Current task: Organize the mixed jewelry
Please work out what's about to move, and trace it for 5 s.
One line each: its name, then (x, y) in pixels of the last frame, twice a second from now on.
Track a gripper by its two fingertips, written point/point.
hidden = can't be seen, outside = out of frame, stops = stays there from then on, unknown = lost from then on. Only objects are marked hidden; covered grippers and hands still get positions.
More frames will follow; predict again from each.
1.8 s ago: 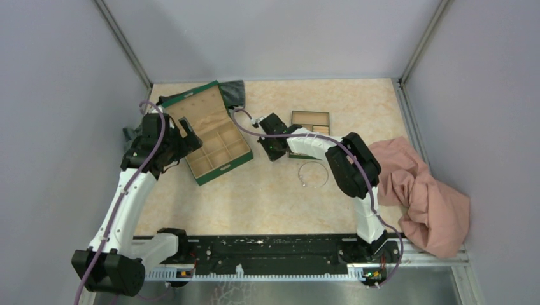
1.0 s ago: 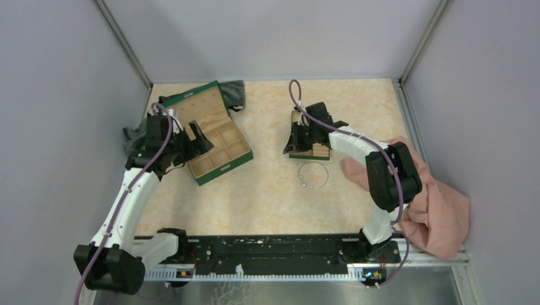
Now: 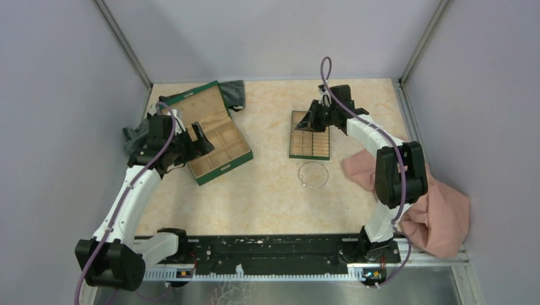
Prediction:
small gold earring: (294, 129) (298, 127) (303, 128) (308, 130) stops
robot's left gripper: (193, 156)/(213, 147) (192, 156)/(213, 148) (193, 157)/(214, 149) (208, 153)/(228, 150) (232, 136)/(251, 138) (244, 122)/(262, 127) (249, 118)/(266, 124) (250, 116)/(268, 122) (258, 124)/(277, 132) (251, 133)/(271, 138) (246, 141)/(267, 144)
robot's right gripper: (296, 128)/(296, 128) (298, 124)/(298, 124) (306, 126)/(306, 126) (309, 128)/(309, 128) (309, 125)/(309, 125) (309, 129)/(309, 129) (309, 125)/(310, 125) (308, 127)/(310, 127) (315, 149)/(324, 151) (323, 180)/(332, 182) (308, 180)/(316, 181)

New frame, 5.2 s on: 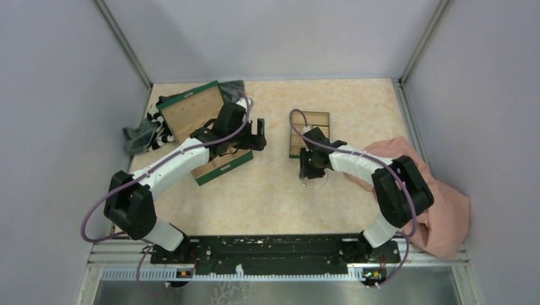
thin hoop necklace with pearl ends: (313, 174) (308, 177) (305, 179) (300, 179) (293, 180) (284, 186) (284, 186) (281, 186) (285, 176) stops
robot's left gripper: (244, 140)/(266, 143) (244, 141)/(265, 141) (286, 173)/(301, 178) (291, 174)/(295, 176) (276, 178)/(276, 178) (270, 176)/(276, 178) (267, 180)/(275, 183) (267, 184)/(267, 184) (271, 169)/(271, 169) (273, 168)/(273, 168) (275, 167)/(275, 167)
robot's right gripper: (301, 177)/(308, 177) (297, 186)/(304, 186) (325, 168)/(332, 170) (328, 166)/(335, 169) (325, 167)/(332, 170) (318, 174)/(326, 176) (318, 174)/(326, 176) (318, 174)/(325, 176) (300, 167)/(311, 170) (294, 166)/(302, 167) (295, 167)/(305, 168)

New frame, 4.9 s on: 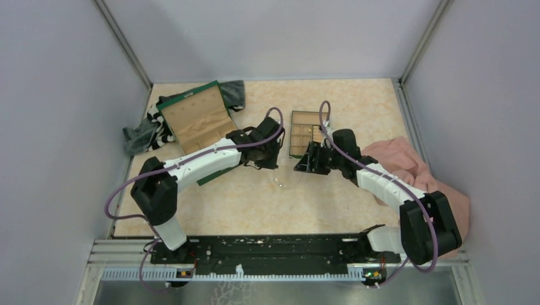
thin hoop necklace with pearl ends: (286, 172) (287, 170) (290, 166) (290, 160) (288, 165) (286, 167) (266, 151) (224, 124) (201, 114) (200, 111) (197, 111)
robot's left gripper: (275, 166)/(275, 166) (276, 164)/(276, 164) (276, 163)/(276, 163) (259, 144)/(276, 153) (268, 155)/(275, 170) (275, 164)/(276, 166) (262, 154)/(262, 154) (214, 127)/(214, 127) (194, 117)/(194, 117) (196, 113)/(196, 113) (192, 113)/(192, 113)
robot's right gripper: (295, 168)/(304, 169) (297, 174)/(308, 174) (298, 169)/(298, 169) (298, 160)/(298, 160) (294, 162)/(294, 162) (294, 164)/(294, 164) (287, 156)/(302, 146) (293, 135)/(312, 126) stops

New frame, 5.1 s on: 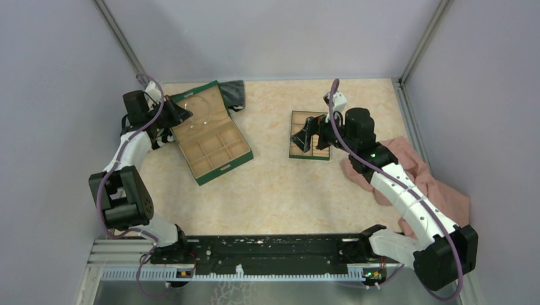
green tray with beige compartments: (310, 135) (310, 135) (310, 135) (310, 135) (310, 135) (309, 135) (308, 135) (307, 135) (305, 149) (304, 161) (303, 157)
small gold earring: hidden hidden hidden hidden hidden (309, 130) (309, 130) (308, 131) (307, 144) (307, 157) (305, 153)
robot's left gripper: (191, 113)/(191, 113) (190, 116)/(193, 114) (186, 121)/(193, 117) (177, 114)/(187, 112) (223, 120)/(235, 123) (219, 125)/(232, 127) (221, 126)/(234, 128) (220, 127)/(234, 128) (222, 128)/(235, 128) (220, 123)/(234, 124) (216, 118)/(231, 119)
robot's right gripper: (291, 137)/(311, 129) (291, 136)/(310, 129) (291, 137)/(310, 130) (295, 137)/(317, 134) (320, 143)/(344, 148) (320, 135)/(342, 140) (320, 111)/(336, 114) (328, 121)/(328, 121) (333, 152)/(334, 152) (325, 146)/(345, 152) (320, 146)/(335, 144)

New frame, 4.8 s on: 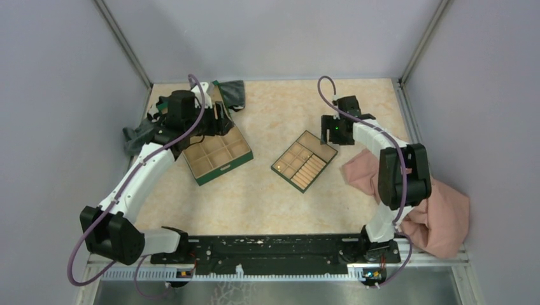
green tray with beige compartments: (304, 161) (302, 153) (300, 145) (292, 137) (265, 132) (236, 139) (222, 145) (217, 144) (214, 145) stops
small gold earring: (307, 157) (302, 148) (298, 140) (291, 132) (263, 128) (234, 135) (220, 141) (215, 140) (212, 140) stops
robot's left gripper: (220, 123)/(234, 124) (193, 104)/(208, 101) (151, 114)/(167, 106) (168, 152)/(182, 144) (169, 152)/(183, 144) (168, 149)/(181, 140) (169, 150)/(183, 141) stops
robot's right gripper: (322, 143)/(339, 143) (326, 148)/(328, 148) (327, 149)/(328, 149) (328, 146)/(329, 146) (294, 127)/(295, 127) (260, 128)/(261, 128) (250, 138)/(250, 138) (244, 137)/(245, 137) (240, 139)/(240, 138) stops

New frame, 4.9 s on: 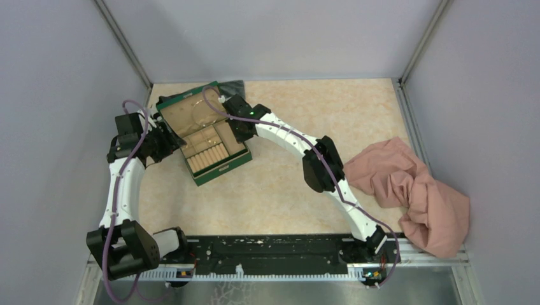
green jewelry box with hinged lid: (206, 133) (206, 133) (206, 133) (207, 136) (207, 136) (207, 136) (209, 141) (213, 148) (215, 153) stops
robot's left gripper: (172, 151)/(186, 142) (172, 151)/(186, 142) (173, 151)/(186, 142) (173, 153)/(186, 144) (174, 146)/(188, 137) (169, 76)/(188, 69) (178, 102)/(195, 95) (186, 127)/(204, 120) (207, 162)/(226, 158) (202, 105)/(227, 101) (192, 78)/(220, 80)
robot's right gripper: (240, 140)/(240, 140) (241, 140)/(241, 140) (241, 141)/(242, 141) (242, 145)/(243, 144) (237, 144)/(247, 138) (251, 127)/(267, 121) (272, 136)/(289, 131) (284, 138)/(302, 133) (282, 141)/(299, 136) (288, 139)/(307, 135) (354, 89)/(386, 96)

